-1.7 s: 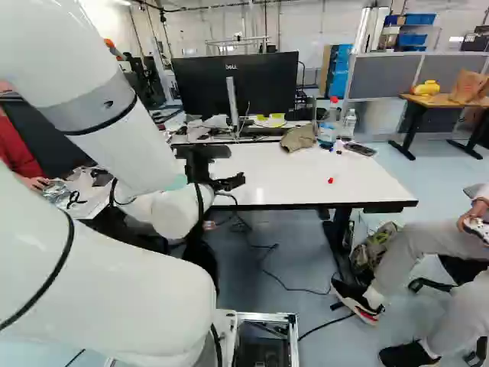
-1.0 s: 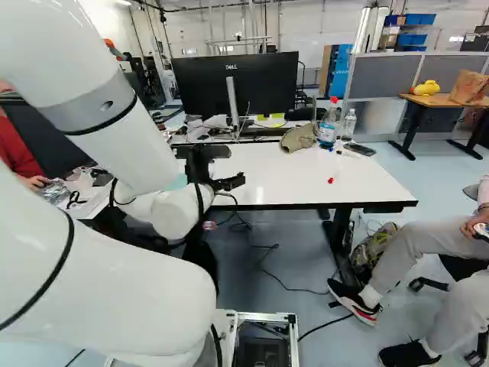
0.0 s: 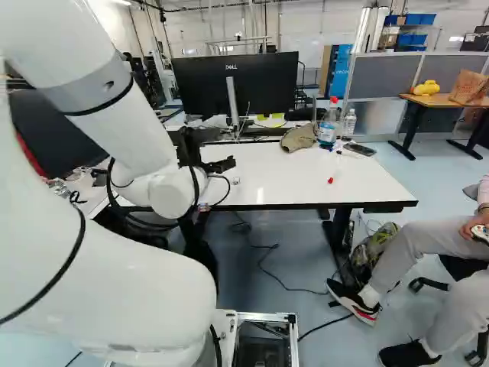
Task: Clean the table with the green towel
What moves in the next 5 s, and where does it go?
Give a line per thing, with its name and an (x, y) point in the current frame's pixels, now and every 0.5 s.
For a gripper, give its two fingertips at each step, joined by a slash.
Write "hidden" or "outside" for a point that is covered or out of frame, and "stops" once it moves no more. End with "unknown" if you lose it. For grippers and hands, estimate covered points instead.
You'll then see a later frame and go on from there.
green towel: (183, 185) (183, 185) (183, 185) (183, 185) (183, 185) (183, 185) (183, 185) (182, 185) (181, 184) (182, 179) (188, 171)
robot's right gripper: (199, 161)/(233, 159) (188, 160)/(221, 157) (178, 163)/(211, 159) (173, 171)/(205, 166) (173, 179)/(205, 175) (173, 186)/(205, 181) (177, 185)/(202, 182) (189, 184)/(191, 184) (189, 181)/(190, 181) (188, 173)/(190, 173) (193, 161)/(194, 161)

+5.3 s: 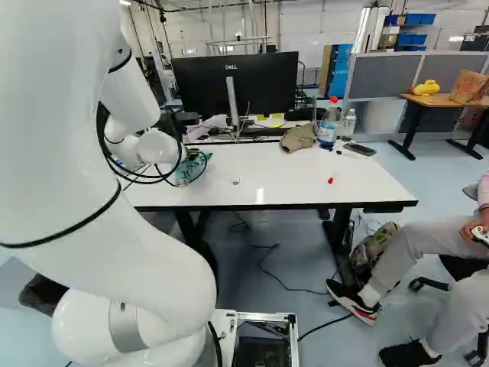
robot's right gripper: (194, 158)/(196, 158) (191, 154)/(192, 153) (189, 153)/(190, 153) (191, 160)/(192, 160) (192, 165)/(193, 165) (192, 166)/(193, 166) (193, 167)/(194, 167) (202, 163)/(203, 163) (209, 159)/(210, 159) (203, 157)/(205, 157) (193, 160)/(195, 160)

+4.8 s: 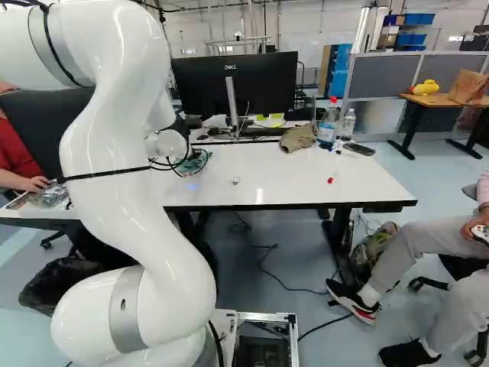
green towel: (190, 161) (182, 165) (179, 168) (184, 168) (191, 164) (196, 159) (192, 158) (186, 163) (185, 164) (183, 165) (181, 167)
robot's right gripper: (197, 158)/(199, 158) (188, 162)/(189, 162) (184, 166)/(185, 166) (194, 164)/(195, 164) (202, 159)/(204, 159) (206, 155)/(207, 155) (200, 155)/(201, 155) (193, 160)/(194, 159) (188, 165)/(190, 164) (189, 167)/(190, 166) (187, 160)/(188, 160)

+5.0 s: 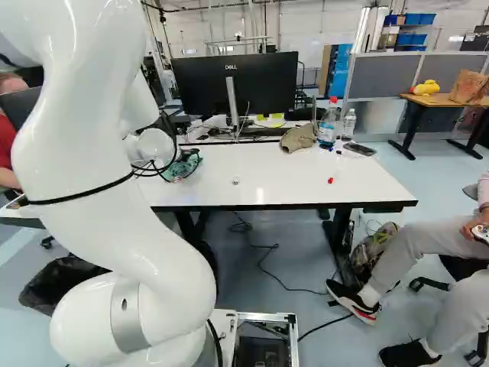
green towel: (181, 167) (188, 167) (196, 167) (203, 167) (207, 167) (208, 165) (198, 159) (187, 157) (176, 156) (168, 155) (176, 154)
robot's right gripper: (187, 160)/(188, 160) (189, 154)/(190, 154) (198, 155)/(200, 155) (207, 158)/(209, 158) (214, 160)/(216, 160) (213, 156)/(214, 156) (201, 147)/(203, 147) (189, 144)/(191, 144) (178, 145)/(180, 144) (171, 145)/(173, 145) (181, 146)/(182, 145)

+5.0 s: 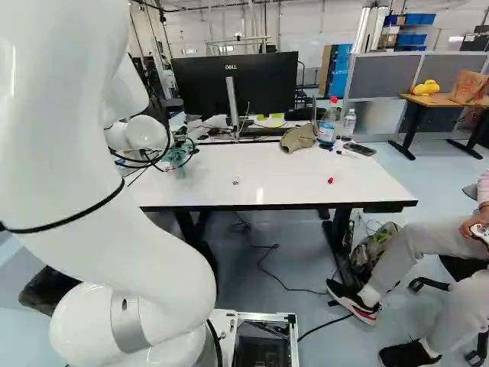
green towel: (176, 154) (183, 160) (184, 165) (185, 168) (185, 169) (189, 169) (197, 167) (208, 164) (211, 161) (206, 161) (198, 165)
robot's right gripper: (181, 146)/(182, 145) (188, 151)/(189, 151) (190, 158)/(191, 158) (191, 164)/(192, 164) (191, 166)/(193, 166) (193, 168)/(195, 167) (204, 166)/(205, 166) (215, 163)/(217, 163) (219, 159)/(220, 159) (211, 159)/(212, 158) (203, 163)/(204, 163)

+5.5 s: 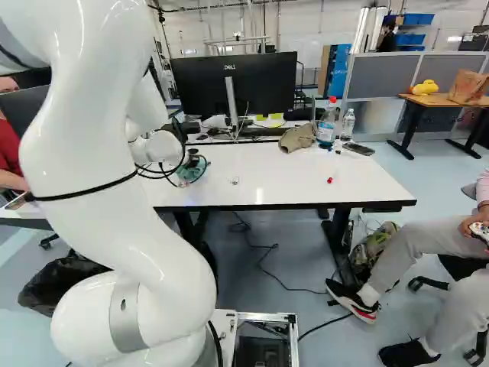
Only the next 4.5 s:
green towel: (191, 169) (191, 173) (197, 169) (199, 164) (200, 159) (194, 160) (189, 163) (188, 168) stops
robot's right gripper: (195, 168)/(197, 168) (197, 171)/(199, 171) (206, 166)/(207, 166) (209, 161)/(210, 161) (210, 157)/(211, 156) (202, 156)/(204, 156) (197, 161)/(198, 161) (195, 166)/(196, 166) (196, 167)/(198, 167) (195, 161)/(196, 161)

